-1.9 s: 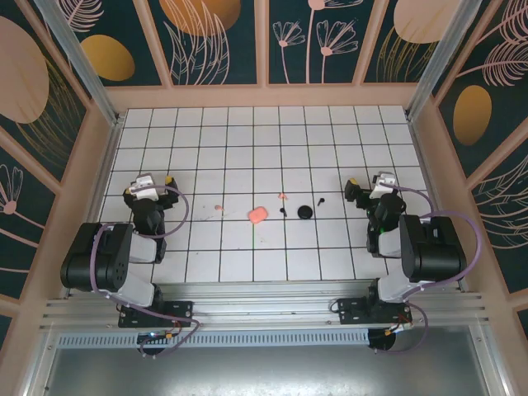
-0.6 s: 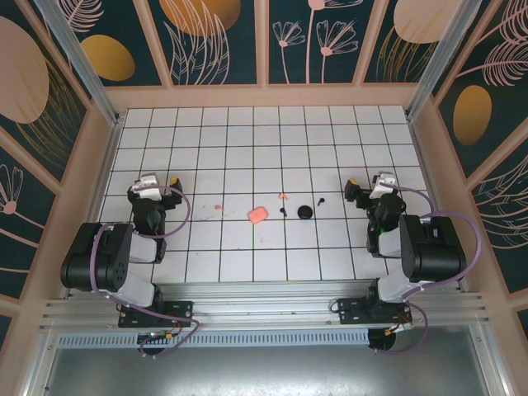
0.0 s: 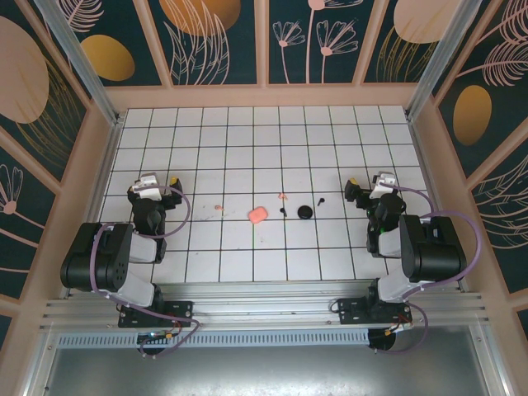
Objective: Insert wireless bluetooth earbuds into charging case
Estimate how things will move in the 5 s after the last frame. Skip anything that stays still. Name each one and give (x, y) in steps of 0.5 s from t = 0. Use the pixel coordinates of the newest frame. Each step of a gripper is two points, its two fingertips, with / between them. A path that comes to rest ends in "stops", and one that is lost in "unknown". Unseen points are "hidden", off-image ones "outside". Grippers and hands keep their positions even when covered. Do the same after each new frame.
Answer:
robot's left gripper: (142, 182)/(171, 177) (146, 174)/(168, 171) (179, 149)/(196, 148) (190, 173)/(207, 173) (194, 178)/(211, 178) (193, 178)/(210, 178) (193, 178)/(209, 178) (194, 178)/(209, 178) (209, 178)/(221, 180) (222, 180)/(233, 185) (235, 184)/(245, 193)
robot's right gripper: (353, 179)/(381, 180) (354, 162)/(383, 163) (313, 154)/(342, 155) (297, 204)/(320, 204) (298, 209)/(318, 210) (297, 210)/(313, 211) (296, 211)/(311, 211) (299, 209)/(313, 210) (300, 206)/(314, 208) (288, 199)/(300, 201) (273, 185)/(282, 187)

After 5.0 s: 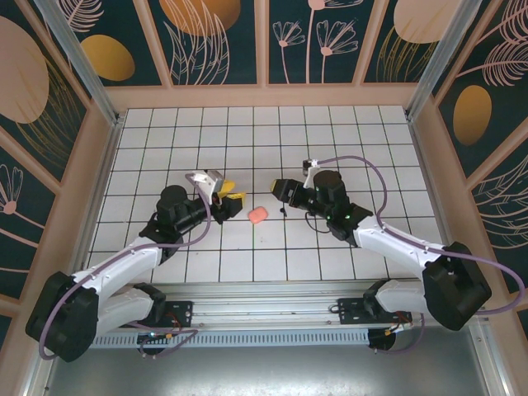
black round charging case: hidden (268, 186) (262, 187) (261, 187) (261, 185) (264, 185) (268, 186) (270, 185) (273, 189) (273, 199) (272, 207)
robot's left gripper: (235, 184)/(245, 193) (251, 188)/(261, 200) (254, 185)/(263, 196) (255, 186)/(262, 195) (258, 189)/(261, 192) (262, 189)/(264, 192) (266, 189)/(267, 192) (268, 189)/(269, 192) (271, 192)/(271, 195) (269, 188)/(270, 191) (269, 209)/(270, 213)
robot's right gripper: (272, 185)/(282, 186) (262, 185)/(270, 185) (257, 187)/(264, 187) (256, 187)/(263, 187) (255, 187)/(265, 186) (276, 191)/(289, 179) (290, 197)/(300, 179) (288, 203)/(293, 180) (280, 199)/(281, 175) (289, 200)/(291, 178) (280, 205)/(278, 185)

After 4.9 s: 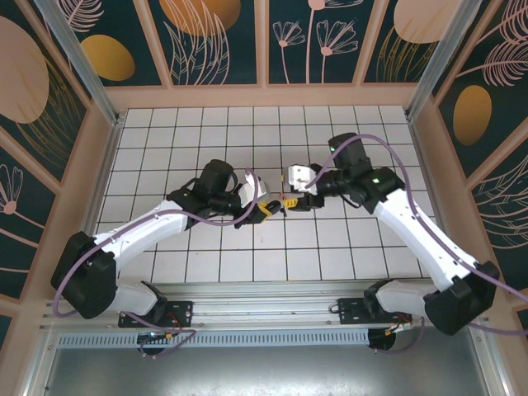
black round charging case: (272, 207) (272, 205) (271, 205) (281, 207) (285, 200) (283, 190) (277, 189) (268, 193) (259, 195) (254, 196) (261, 191)
robot's left gripper: (269, 209)/(270, 212) (268, 207)/(269, 211) (269, 208)/(269, 212) (267, 200)/(271, 217) (254, 188)/(261, 205) (247, 178)/(253, 193) (246, 175)/(250, 191) (247, 179)/(250, 198) (249, 188)/(251, 205) (251, 194)/(252, 202) (255, 190)/(256, 196)
robot's right gripper: (282, 202)/(281, 181) (276, 213)/(271, 195) (273, 210)/(270, 203) (281, 206)/(280, 201) (286, 206)/(286, 201) (286, 191)/(287, 187) (283, 189)/(284, 184) (274, 194)/(275, 189) (260, 196)/(260, 190) (257, 198)/(257, 193) (267, 198)/(268, 182)

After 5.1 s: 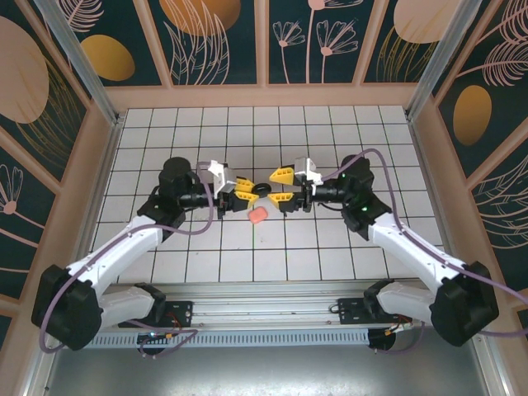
black round charging case: (262, 190) (266, 202) (266, 203) (266, 201) (275, 201) (278, 201) (273, 200) (268, 199) stops
robot's left gripper: (257, 190)/(258, 195) (263, 202)/(263, 206) (263, 203)/(264, 208) (264, 200)/(265, 207) (262, 193)/(264, 209) (262, 188)/(265, 206) (266, 190)/(266, 209) (267, 194)/(267, 210) (267, 198)/(267, 206) stops
robot's right gripper: (269, 197)/(270, 180) (273, 201)/(271, 182) (270, 204)/(267, 189) (268, 202)/(266, 197) (282, 204)/(281, 200) (282, 203)/(282, 199) (273, 204)/(272, 199) (270, 200)/(269, 195) (270, 203)/(268, 192) (271, 193)/(271, 182) (273, 187)/(274, 174)

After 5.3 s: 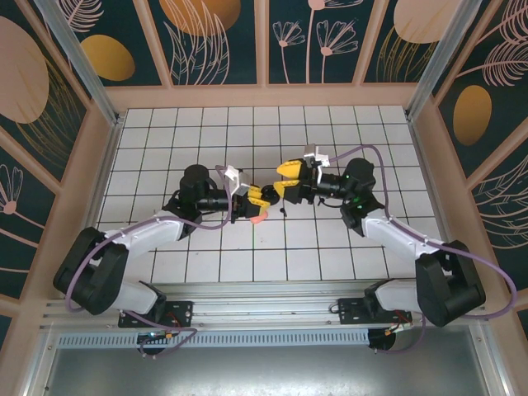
black round charging case: (270, 195) (261, 195) (252, 196) (243, 196) (243, 196) (243, 196) (243, 196) (245, 196) (252, 194) (259, 193) (260, 192)
robot's left gripper: (269, 197)/(270, 203) (250, 197)/(251, 201) (243, 200)/(245, 203) (242, 200)/(244, 203) (242, 200)/(244, 203) (242, 200)/(244, 203) (243, 200)/(244, 203) (243, 199)/(245, 203) (253, 198)/(254, 202) (260, 197)/(261, 200) (262, 196)/(262, 200)
robot's right gripper: (275, 185)/(278, 170) (278, 165)/(287, 160) (273, 195)/(283, 191) (276, 207)/(284, 203) (277, 209)/(284, 206) (279, 209)/(284, 206) (279, 209)/(284, 207) (281, 210)/(286, 208) (273, 183)/(277, 181) (260, 182)/(263, 178) (255, 184)/(258, 180)

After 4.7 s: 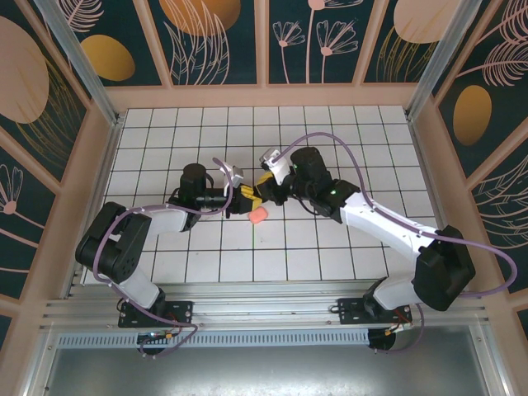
black round charging case: (260, 192) (261, 192) (261, 191) (259, 193) (254, 197) stops
robot's left gripper: (261, 196)/(262, 200) (262, 196)/(263, 200) (263, 194)/(263, 198) (259, 196)/(260, 200) (253, 201)/(254, 205) stops
robot's right gripper: (256, 184)/(259, 180) (255, 186)/(258, 182) (255, 187)/(258, 183) (269, 180)/(272, 177) (290, 213)/(294, 211) (303, 228)/(308, 226) (303, 226)/(311, 224) (302, 227)/(312, 228) stops

